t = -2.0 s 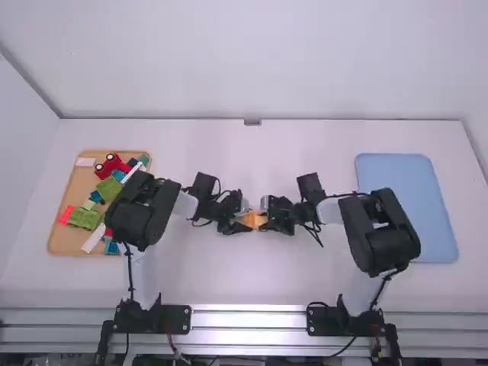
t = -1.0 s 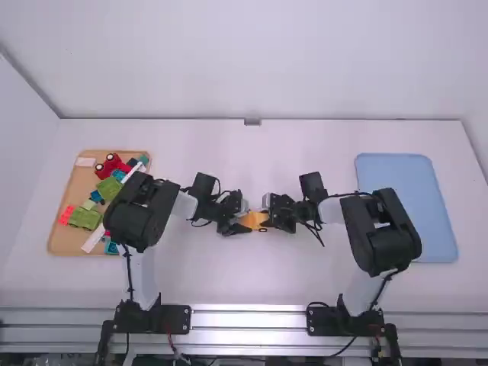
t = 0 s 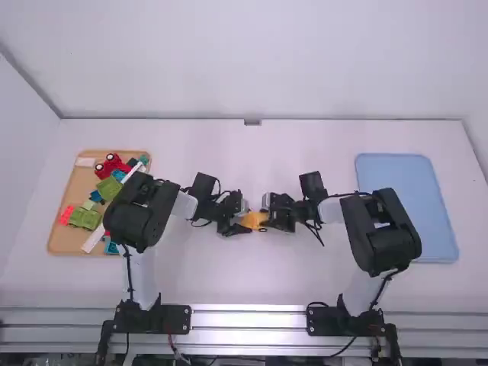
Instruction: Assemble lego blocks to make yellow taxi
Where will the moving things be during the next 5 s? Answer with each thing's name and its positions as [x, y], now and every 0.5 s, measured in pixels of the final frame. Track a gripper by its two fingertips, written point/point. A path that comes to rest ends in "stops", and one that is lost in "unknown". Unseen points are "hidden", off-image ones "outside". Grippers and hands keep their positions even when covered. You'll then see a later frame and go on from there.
robot's right gripper: [260, 224]/[260, 212] [259, 221]/[259, 215] [261, 223]/[262, 209] [259, 219]/[259, 211] [253, 219]/[254, 211] [258, 217]/[259, 210] [257, 217]/[258, 209] [258, 218]/[259, 206] [263, 220]/[266, 201] [260, 226]/[261, 208] [260, 223]/[262, 207]

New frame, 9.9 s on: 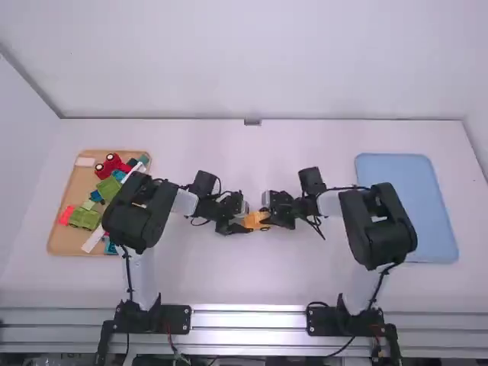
robot's left gripper: [250, 215]/[249, 231] [250, 215]/[249, 231] [250, 215]/[249, 231] [250, 215]/[249, 231] [250, 215]/[249, 231] [250, 215]/[249, 231] [250, 215]/[249, 231] [250, 215]/[249, 232] [250, 212]/[249, 232] [233, 207]/[238, 233] [201, 180]/[217, 207]
robot's right gripper: [260, 220]/[260, 212] [258, 221]/[258, 213] [259, 221]/[259, 213] [259, 222]/[259, 205] [256, 214]/[256, 214] [261, 210]/[261, 210] [261, 216]/[261, 216] [260, 219]/[260, 219] [263, 208]/[268, 178] [264, 197]/[274, 169] [261, 185]/[275, 158]

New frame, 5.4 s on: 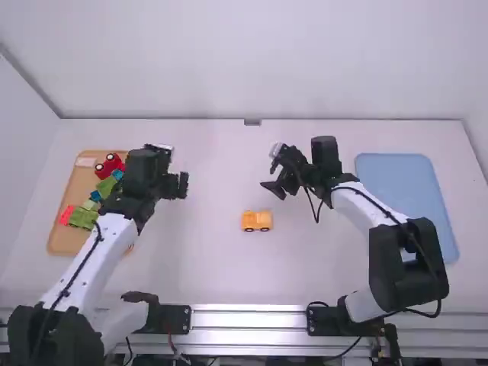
robot's left gripper: [151, 172]/[185, 176] [102, 179]/[137, 162] [72, 180]/[103, 158] [105, 172]/[130, 159] [129, 184]/[143, 177] [126, 195]/[140, 189] [126, 192]/[138, 187] [131, 196]/[139, 192] [129, 195]/[141, 190] [133, 193]/[138, 191] [130, 183]/[135, 181]
robot's right gripper: [261, 183]/[275, 157] [261, 182]/[275, 156] [261, 181]/[275, 154] [260, 179]/[275, 153] [260, 177]/[275, 152] [260, 178]/[275, 154] [260, 180]/[275, 155] [260, 180]/[275, 155] [260, 181]/[275, 156] [260, 181]/[274, 157] [254, 168]/[269, 145]

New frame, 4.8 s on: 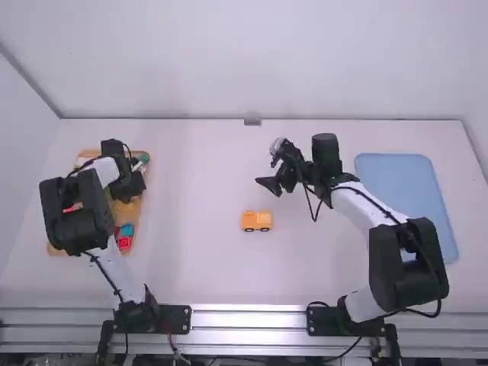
robot's left gripper: [133, 194]/[138, 192] [159, 152]/[166, 153] [216, 166]/[220, 171] [230, 171]/[234, 176] [233, 169]/[237, 174] [233, 168]/[237, 173] [225, 166]/[244, 188] [227, 160]/[237, 184] [235, 167]/[239, 189] [239, 174]/[241, 187] [239, 177]/[240, 184]
robot's right gripper: [256, 178]/[270, 153] [252, 160]/[269, 141] [250, 156]/[259, 149] [237, 168]/[242, 164] [234, 169]/[239, 166] [232, 168]/[235, 167] [233, 168]/[236, 166] [239, 169]/[241, 164] [238, 176]/[239, 170] stops

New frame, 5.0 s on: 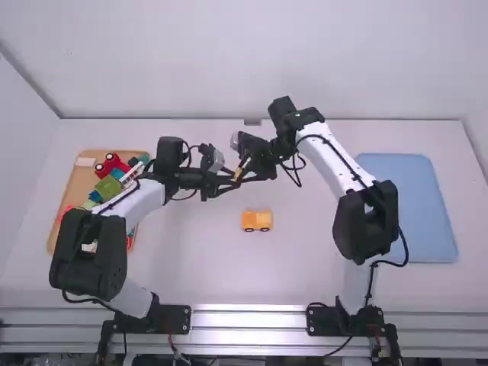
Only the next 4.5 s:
small yellow lego piece: [238, 174] [238, 168] [240, 152] [240, 146] [241, 145] [237, 157] [229, 180] [222, 210] [222, 221] [222, 221]
robot's left gripper: [239, 177]/[240, 184] [241, 171]/[242, 179] [241, 149]/[243, 158] [241, 147]/[243, 155] [238, 137]/[245, 165] [214, 156]/[233, 172] [164, 162]/[197, 176] [123, 191]/[163, 192] [119, 192]/[160, 193] [119, 192]/[160, 192]
robot's right gripper: [238, 179]/[238, 172] [235, 173]/[234, 158] [242, 156]/[241, 143] [239, 151]/[237, 141] [238, 148]/[237, 141] [235, 148]/[238, 143] [226, 170]/[230, 164] [216, 216]/[217, 209] [220, 222]/[221, 215] [218, 231]/[222, 204]

